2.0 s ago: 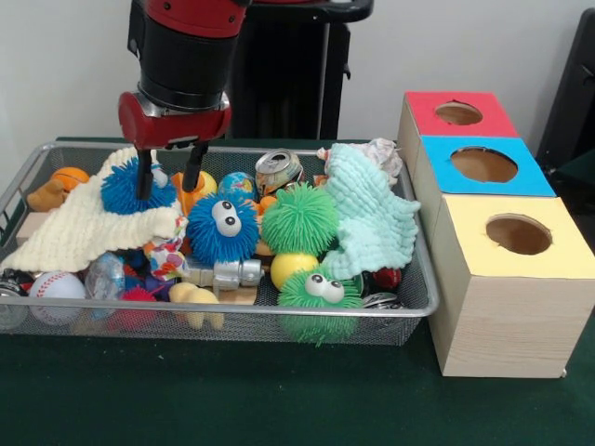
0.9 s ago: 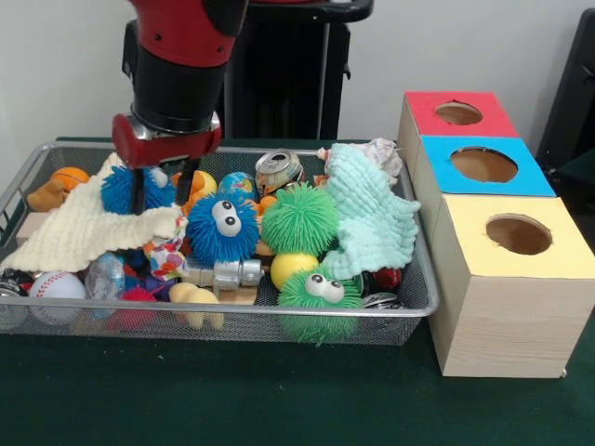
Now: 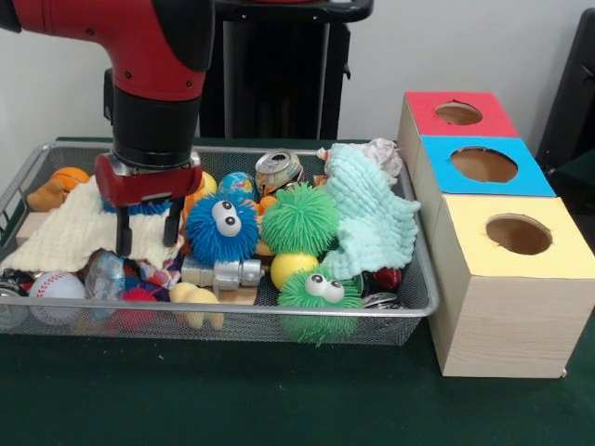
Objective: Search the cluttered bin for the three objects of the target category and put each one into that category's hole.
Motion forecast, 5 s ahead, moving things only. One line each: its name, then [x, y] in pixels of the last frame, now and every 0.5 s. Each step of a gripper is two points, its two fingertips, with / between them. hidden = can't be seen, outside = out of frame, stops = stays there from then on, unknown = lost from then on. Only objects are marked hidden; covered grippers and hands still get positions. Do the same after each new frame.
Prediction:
robot gripper: [124, 254]/[169, 244] [139, 251]/[185, 242] [151, 249]/[199, 239] [154, 251]/[202, 241] [159, 257]/[205, 247] [151, 270]/[195, 260] [131, 269]/[177, 259] [132, 268]/[176, 259] [139, 267]/[171, 259] [146, 263]/[159, 260] [145, 251]/[159, 248]

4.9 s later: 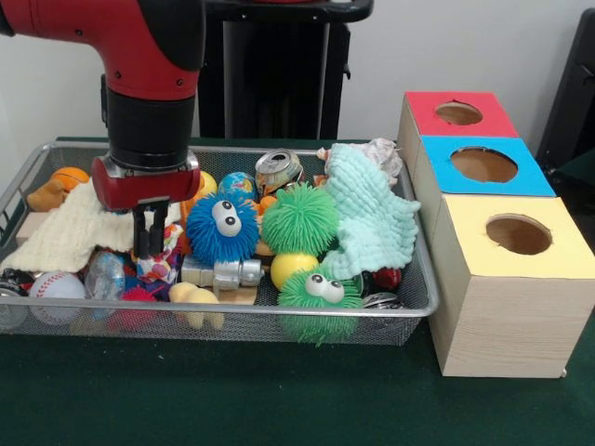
robot gripper: [141, 257]/[155, 255] [159, 223]/[174, 221] [159, 200]/[187, 198] [144, 200]/[193, 196] [146, 215]/[197, 209] [162, 240]/[208, 231] [170, 253]/[215, 241] [157, 257]/[203, 246] [139, 259]/[186, 253] [127, 273]/[175, 267] [139, 283]/[182, 277]

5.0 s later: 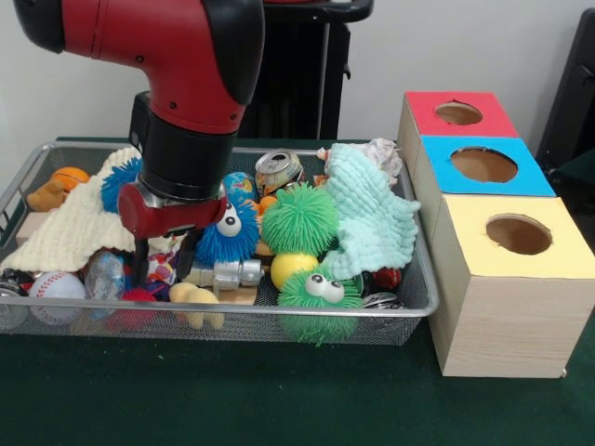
colorful crumpled paper: [158, 260] [157, 258] [152, 253] [152, 253] [152, 253] [146, 250] [143, 247] [143, 226] [154, 249] [162, 267] [162, 267]
cream knitted cloth: [94, 220] [94, 220] [93, 219] [93, 219] [93, 219] [91, 215] [89, 213] [89, 208] [101, 198] [113, 187] [116, 199]
blue spiky puffer ball: [138, 189] [138, 189] [138, 189] [138, 189] [138, 189] hidden hidden [133, 175] [129, 170] [113, 162] [97, 160]
robot gripper: [139, 283]/[182, 277] [135, 282]/[178, 272] [123, 266]/[167, 254] [123, 265]/[167, 254] [124, 266]/[169, 255] [131, 259]/[154, 255] [131, 255]/[147, 253] [140, 224]/[155, 222] [151, 172]/[166, 171] [159, 138]/[175, 136] [161, 135]/[196, 129]

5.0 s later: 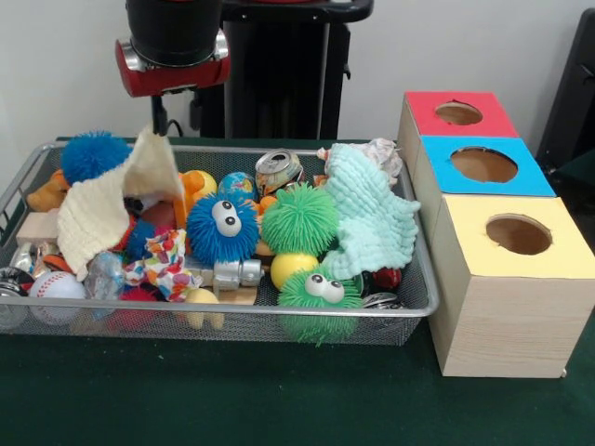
cream knitted cloth: [116, 199] [123, 212] stops
robot gripper: [161, 135]/[196, 129] [156, 134]/[205, 128] [139, 165]/[191, 158] [95, 227]/[152, 223] [134, 228]/[188, 222] [165, 228]/[217, 220] [179, 229]/[229, 220] [186, 234]/[237, 224] [195, 247]/[245, 235] [186, 261]/[237, 250] [150, 276]/[205, 266]

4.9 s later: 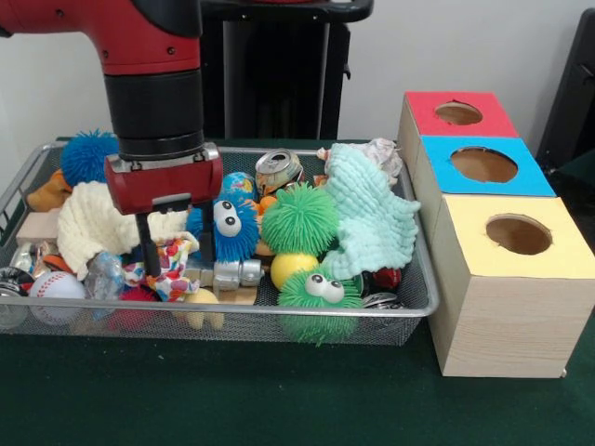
robot gripper: [153, 275]/[208, 265] [136, 279]/[192, 270] [156, 282]/[206, 270] [169, 261]/[213, 247] [160, 254]/[207, 242] [147, 252]/[193, 242] [133, 247]/[180, 238] [123, 249]/[172, 240] [112, 250]/[162, 241] [107, 252]/[157, 243] [117, 252]/[167, 243]

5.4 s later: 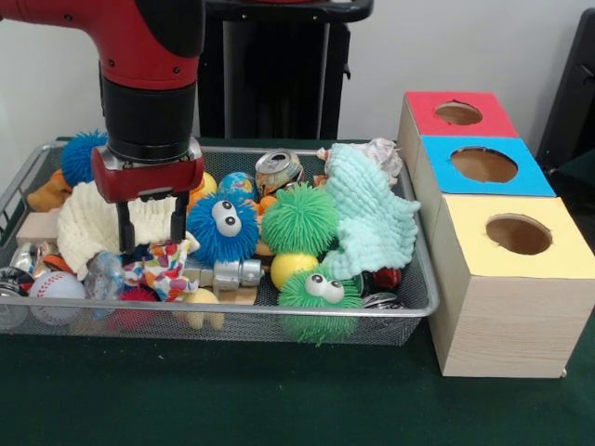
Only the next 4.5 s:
colorful crumpled paper: [162, 269] [162, 269] [162, 269] [162, 269] [162, 269] [162, 269] [159, 269] [159, 269] [158, 267] [164, 247]
robot gripper: [127, 251]/[178, 242] [131, 252]/[181, 242] [137, 265]/[187, 256] [141, 277]/[192, 267] [147, 275]/[195, 265] [146, 274]/[193, 264] [142, 274]/[188, 264] [147, 278]/[180, 270] [151, 278]/[174, 272] [158, 256]/[181, 250]

